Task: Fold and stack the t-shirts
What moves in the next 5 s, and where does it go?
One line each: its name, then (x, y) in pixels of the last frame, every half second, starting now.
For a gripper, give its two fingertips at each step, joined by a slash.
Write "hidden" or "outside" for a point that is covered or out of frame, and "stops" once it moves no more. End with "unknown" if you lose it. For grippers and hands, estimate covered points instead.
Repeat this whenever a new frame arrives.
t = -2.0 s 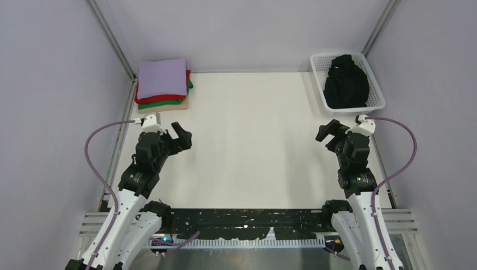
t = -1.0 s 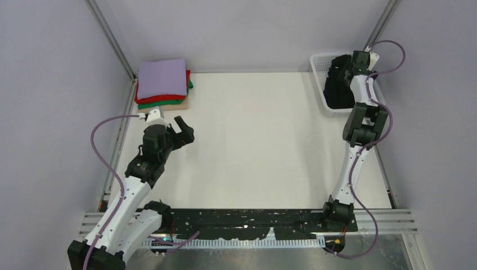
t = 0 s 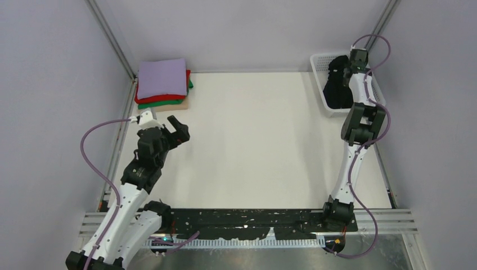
black t-shirt: (345, 84) (326, 37) (268, 86) (267, 143) (267, 143) (267, 143) (258, 147) (250, 150) (249, 150) (259, 127) (261, 123)
robot's left gripper: (166, 135)/(185, 125) (164, 139)/(182, 130) (165, 143)/(183, 135) (186, 149)/(203, 142) (221, 137)/(236, 132) (241, 136)/(242, 135) (224, 145)/(224, 145) (217, 153)/(217, 153) (216, 153)/(216, 153) (203, 113)/(203, 113) (157, 112)/(157, 113)
robot's right gripper: (352, 82)/(353, 82) (345, 17)/(346, 17) (267, 80)/(268, 79) (282, 126)/(303, 121) (293, 143)/(314, 144) (308, 141)/(327, 148) (300, 132)/(319, 140) (273, 131)/(288, 135) (272, 142)/(273, 142) (292, 93)/(292, 93) (342, 85)/(343, 85)

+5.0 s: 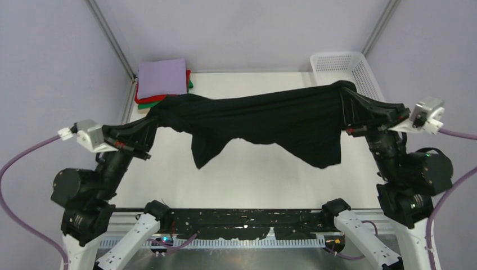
black t-shirt: (261, 122) (255, 149) (258, 133) (259, 128) (259, 128) (259, 128) (259, 128) (259, 128) (260, 128) (259, 126) (239, 130)
robot's left gripper: (159, 111)/(159, 111) (178, 112)/(178, 112) (168, 129)/(187, 119) (192, 151)/(211, 148) (208, 174)/(224, 173) (215, 174)/(224, 174) (218, 172)/(218, 172) (212, 171)/(212, 171) (208, 172)/(208, 172) (196, 149)/(196, 149) (154, 113)/(154, 113)
robot's right gripper: (341, 83)/(342, 83) (321, 100)/(322, 100) (274, 120)/(293, 121) (314, 118)/(332, 128) (310, 134)/(328, 143) (310, 136)/(329, 145) (311, 140)/(329, 149) (307, 157)/(319, 163) (307, 160)/(312, 162) (311, 143)/(311, 144) (339, 98)/(339, 98)

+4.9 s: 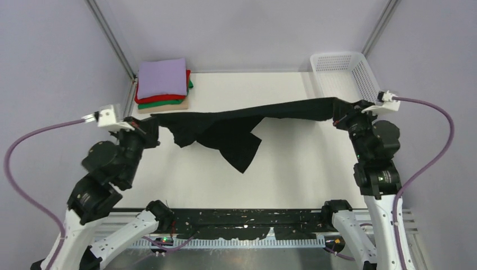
black t-shirt: (240, 128) (232, 145) (242, 171) (242, 173) (241, 172) (241, 172) (241, 172) (241, 171) (241, 171) (241, 171) (243, 163)
robot's left gripper: (159, 116)/(159, 116) (85, 109)/(85, 109) (115, 69)/(115, 69) (187, 94)/(206, 95) (198, 104)/(217, 100) (210, 124)/(224, 111) (216, 117)/(224, 101) (230, 95)/(240, 80) (219, 101)/(236, 92) (195, 157)/(214, 152) (202, 144)/(219, 135)
robot's right gripper: (336, 100)/(336, 100) (377, 100)/(378, 100) (371, 99)/(372, 99) (303, 117)/(319, 122) (297, 104)/(315, 109) (290, 119)/(307, 124) (289, 119)/(306, 124) (292, 120)/(308, 125) (289, 129)/(307, 133) (284, 149)/(303, 152) (285, 140)/(302, 144)

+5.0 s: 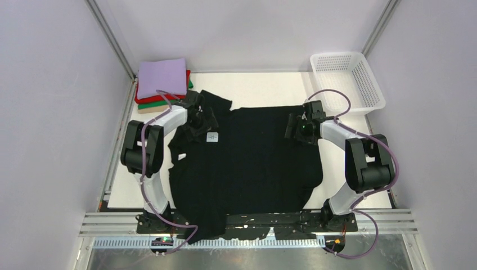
black t-shirt: (243, 162) (245, 147) (247, 142) (248, 141) (249, 141) (250, 140) (252, 138) (251, 136) (251, 136) (251, 136) (250, 131)
robot's left gripper: (202, 142)/(219, 133) (207, 126)/(223, 116) (212, 117)/(226, 106) (221, 112)/(233, 99) (219, 102)/(232, 90) (207, 162)/(223, 153) (202, 164)/(217, 153) (192, 154)/(208, 145) (198, 145)/(215, 135) (201, 137)/(217, 127) (200, 127)/(216, 117)
robot's right gripper: (285, 138)/(303, 143) (285, 121)/(302, 127) (289, 112)/(305, 119) (294, 113)/(309, 121) (289, 115)/(306, 120) (278, 159)/(297, 161) (314, 162)/(333, 173) (315, 150)/(334, 160) (289, 139)/(308, 144) (283, 131)/(301, 136) (285, 116)/(301, 122)

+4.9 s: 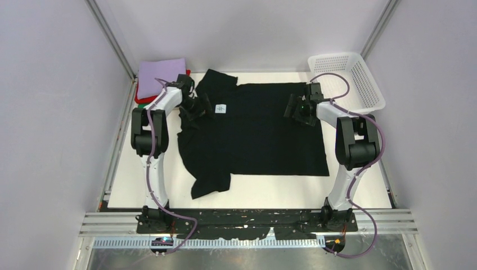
robot's left gripper: (200, 128)/(216, 118) (195, 125)/(211, 116) (187, 177)/(206, 170) (190, 198)/(201, 192) (197, 195)/(200, 194) (195, 199)/(195, 199) (196, 204)/(196, 204) (195, 206)/(195, 206) (194, 207)/(194, 207) (208, 181)/(208, 181) (210, 137)/(210, 137)
robot's right gripper: (285, 117)/(301, 123) (288, 115)/(306, 119) (298, 127)/(316, 133) (298, 132)/(316, 138) (301, 136)/(319, 142) (317, 151)/(334, 164) (316, 171)/(329, 183) (318, 173)/(324, 179) (322, 172)/(322, 172) (317, 162)/(317, 163) (316, 141)/(316, 141)

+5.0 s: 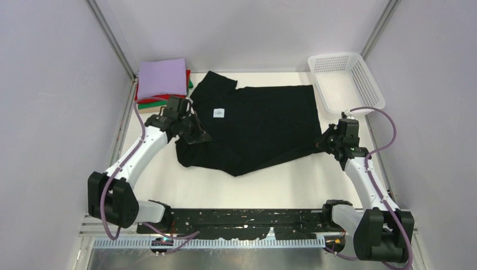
black t-shirt: (250, 125) (250, 120) (249, 116) (249, 116) (249, 117) (250, 124) (254, 142) (255, 156) (255, 163) (254, 168) (254, 170)
robot's left gripper: (210, 139)/(210, 139) (203, 116)/(203, 116) (203, 97)/(203, 97) (195, 92)/(213, 90) (203, 127)/(219, 121) (206, 140)/(221, 132) (207, 171)/(224, 166) (207, 178)/(224, 173) (206, 191)/(223, 186) (201, 191)/(219, 184) (195, 132)/(214, 124)
robot's right gripper: (316, 141)/(316, 141) (317, 131)/(317, 131) (316, 126)/(316, 126) (304, 114)/(318, 121) (273, 126)/(291, 130) (277, 136)/(295, 139) (286, 164)/(305, 166) (287, 183)/(307, 183) (288, 195)/(309, 196) (287, 188)/(308, 189) (287, 150)/(305, 154)

